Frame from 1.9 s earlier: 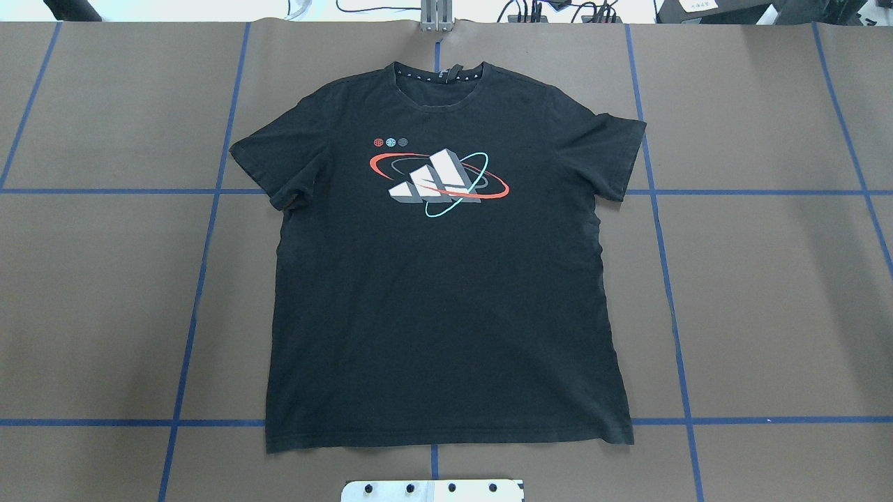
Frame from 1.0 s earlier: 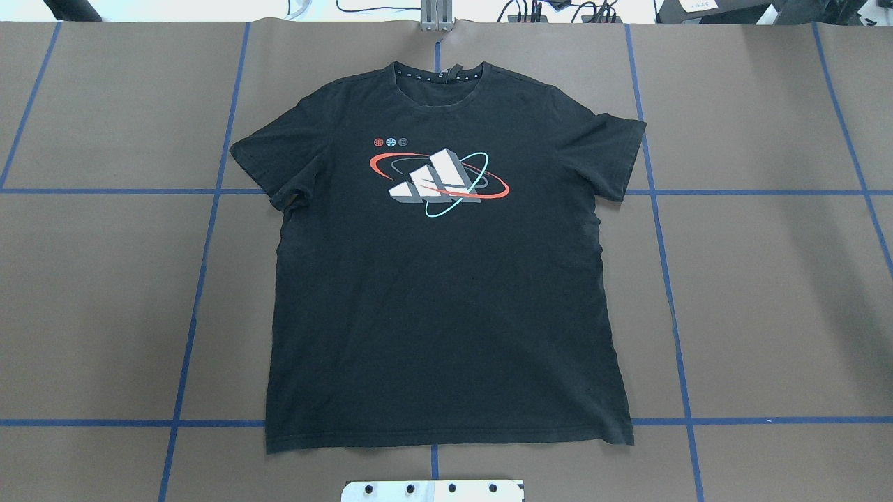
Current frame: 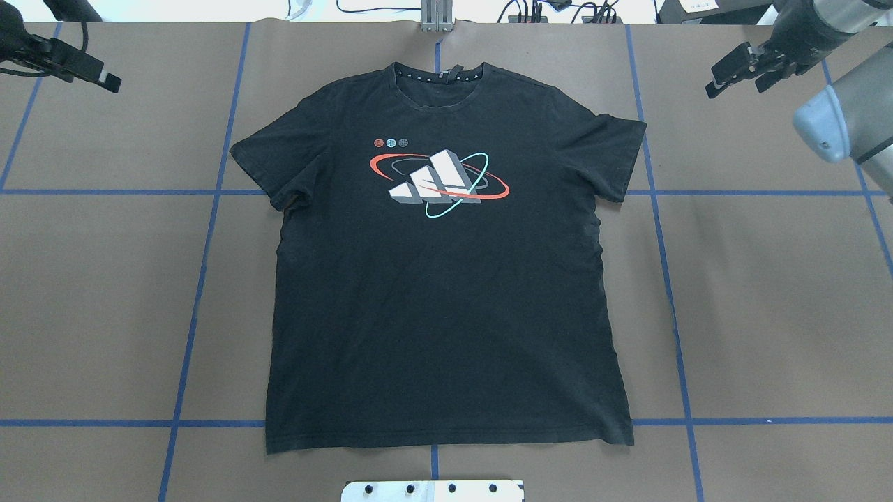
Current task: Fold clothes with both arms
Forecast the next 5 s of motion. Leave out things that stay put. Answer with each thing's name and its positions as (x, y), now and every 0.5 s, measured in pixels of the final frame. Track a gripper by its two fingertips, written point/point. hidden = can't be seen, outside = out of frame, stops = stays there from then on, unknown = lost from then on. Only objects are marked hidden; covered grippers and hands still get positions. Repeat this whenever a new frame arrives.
robot's left gripper: (73, 76)/(116, 86) (132, 84)/(172, 91) (162, 92)/(201, 96) (170, 94)/(209, 97) stops
robot's right gripper: (709, 94)/(755, 88) (668, 88)/(707, 80) (637, 96)/(670, 84) (630, 114)/(660, 103) (628, 129)/(657, 118) (628, 127)/(656, 116) (622, 121)/(649, 111) (621, 124)/(647, 115) (623, 127)/(647, 118) stops

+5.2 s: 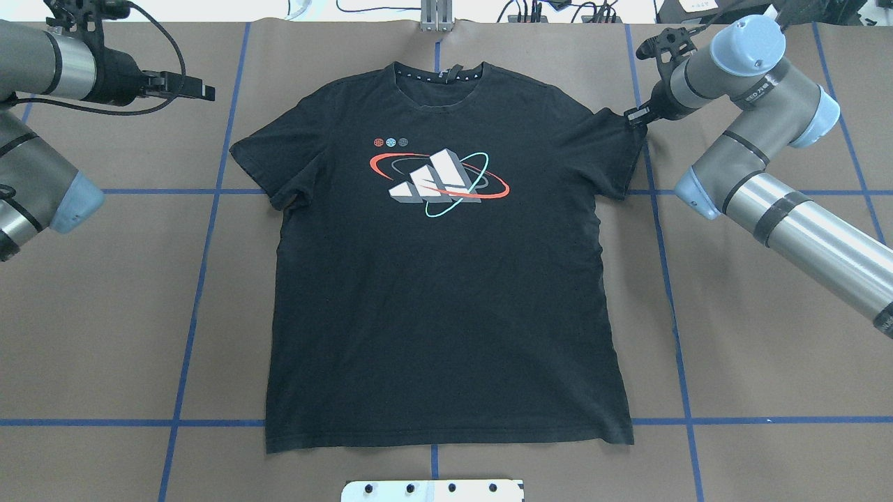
robot's left gripper: (175, 93)/(213, 95) (175, 93)/(214, 95) (175, 94)/(213, 96) (172, 95)/(211, 98) (172, 95)/(211, 97) (178, 98)/(217, 98) (214, 121)/(252, 120) (218, 127)/(248, 126) (227, 137)/(253, 136) (232, 144)/(253, 144) (231, 145)/(251, 145)
robot's right gripper: (629, 127)/(639, 123) (627, 120)/(628, 120) (599, 118)/(600, 118) (510, 119)/(511, 119) (483, 106)/(486, 106) (464, 98)/(496, 97) (459, 89)/(507, 93) (475, 96)/(523, 100) (486, 90)/(534, 96) stops

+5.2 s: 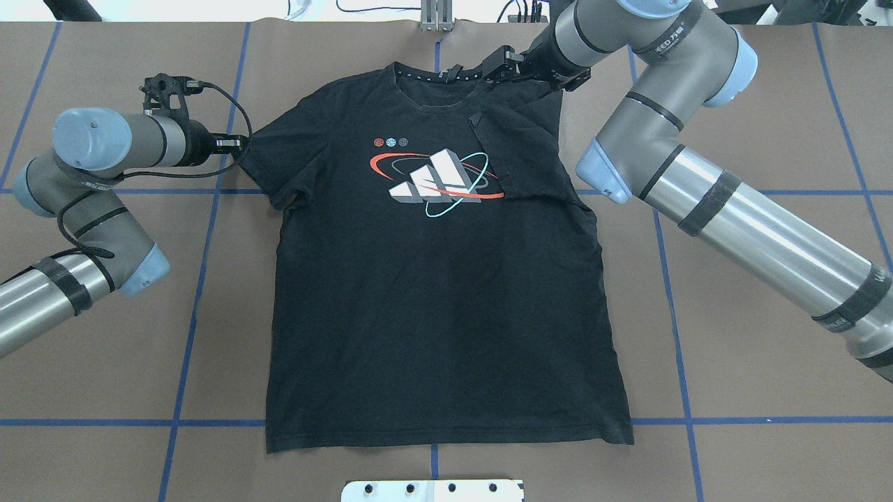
robot's left gripper: (232, 145)/(250, 145) (243, 143)/(243, 143) (262, 123)/(263, 123) (332, 114)/(332, 114) (389, 128)/(389, 128) (400, 136)/(400, 136) (396, 125)/(396, 125) (395, 113)/(396, 113) (380, 101)/(412, 81) (369, 102)/(406, 76) (346, 127)/(383, 101)
robot's right gripper: (488, 87)/(536, 93) (490, 87)/(538, 94) (494, 89)/(542, 95) (496, 87)/(544, 93) (503, 86)/(550, 92) (506, 86)/(553, 93) (508, 88)/(554, 94) (508, 87)/(555, 93) (500, 73)/(548, 81) (517, 71)/(566, 77) (556, 86)/(604, 91)

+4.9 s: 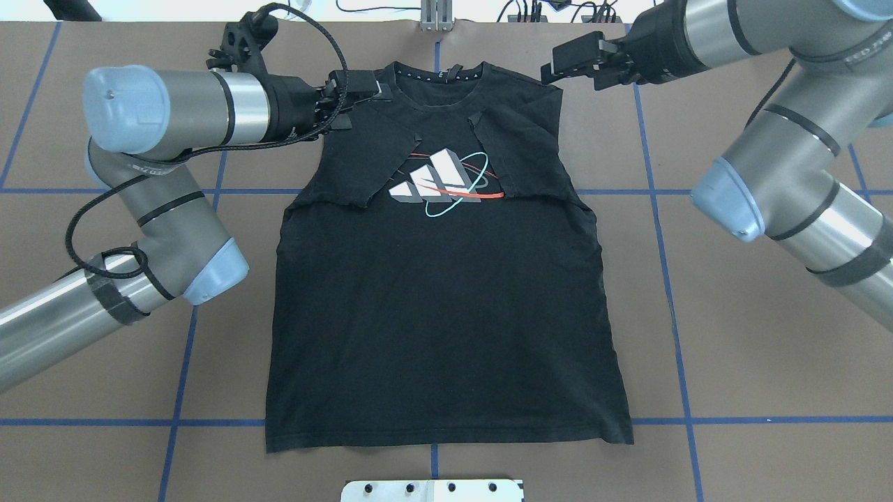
robot's left gripper: (351, 122)/(388, 96) (310, 157)/(346, 134) (296, 170)/(331, 147) (280, 193)/(315, 171) (258, 223)/(293, 203) (238, 241)/(271, 222) stops
robot's right gripper: (546, 79)/(594, 85) (583, 109)/(630, 115) (604, 131)/(649, 138) (617, 159)/(661, 170) (615, 220)/(660, 232) (572, 312)/(618, 322) (595, 365)/(638, 371) (597, 394)/(641, 399) (593, 422)/(638, 425) (596, 432)/(641, 435) (595, 435)/(636, 438)

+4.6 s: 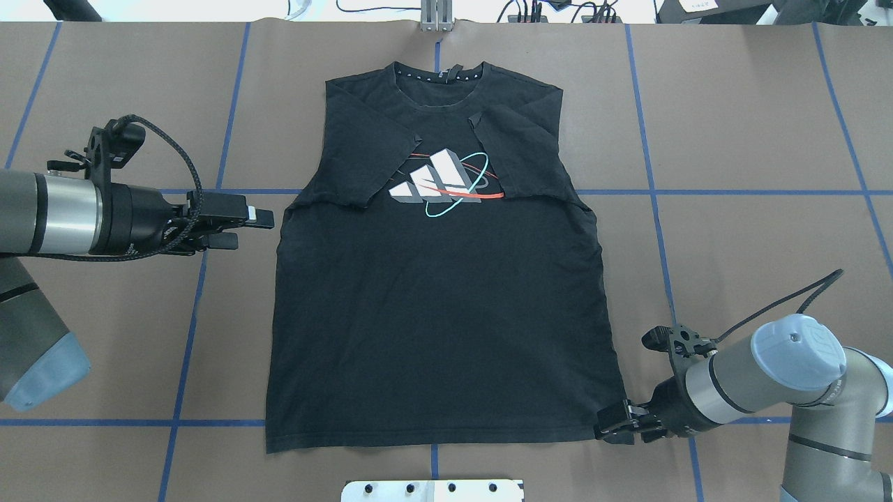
robot's left gripper: (240, 240)/(272, 221) (239, 241)/(272, 222) (238, 241)/(271, 222) (238, 240)/(271, 222) (238, 241)/(270, 222) (238, 241)/(270, 223) (237, 248)/(270, 230) (231, 288)/(264, 273) (203, 364)/(233, 349) (239, 422)/(268, 403) (257, 428)/(281, 411)
robot's right gripper: (596, 433)/(641, 436) (595, 435)/(636, 438) (596, 436)/(637, 438) (597, 438)/(636, 441) (605, 442)/(618, 443) (610, 442)/(613, 442) stops

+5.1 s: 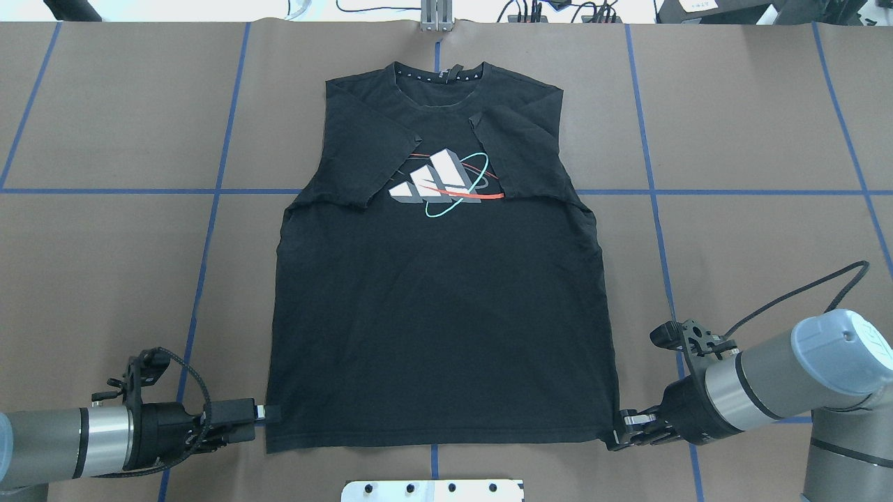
black printed t-shirt: (444, 271) (444, 271) (444, 271) (444, 271) (444, 271) (444, 271) (444, 271) (443, 273) (448, 293) (453, 322) (453, 343)
robot's left gripper: (257, 430)/(282, 413) (261, 439)/(288, 423) (266, 443)/(294, 427) (274, 442)/(298, 428) (277, 441)/(299, 429) (280, 439)/(296, 430) (288, 434)/(288, 434) (282, 433)/(282, 433) (257, 457)/(257, 456) outside outside
robot's right gripper: (607, 443)/(609, 443) (607, 443)/(610, 443) (609, 440)/(611, 440) (613, 437)/(615, 437) (613, 437)/(615, 437) (612, 437)/(615, 437) (612, 436)/(614, 437) (611, 438)/(614, 438) (637, 460)/(639, 460) (683, 494)/(685, 494) outside

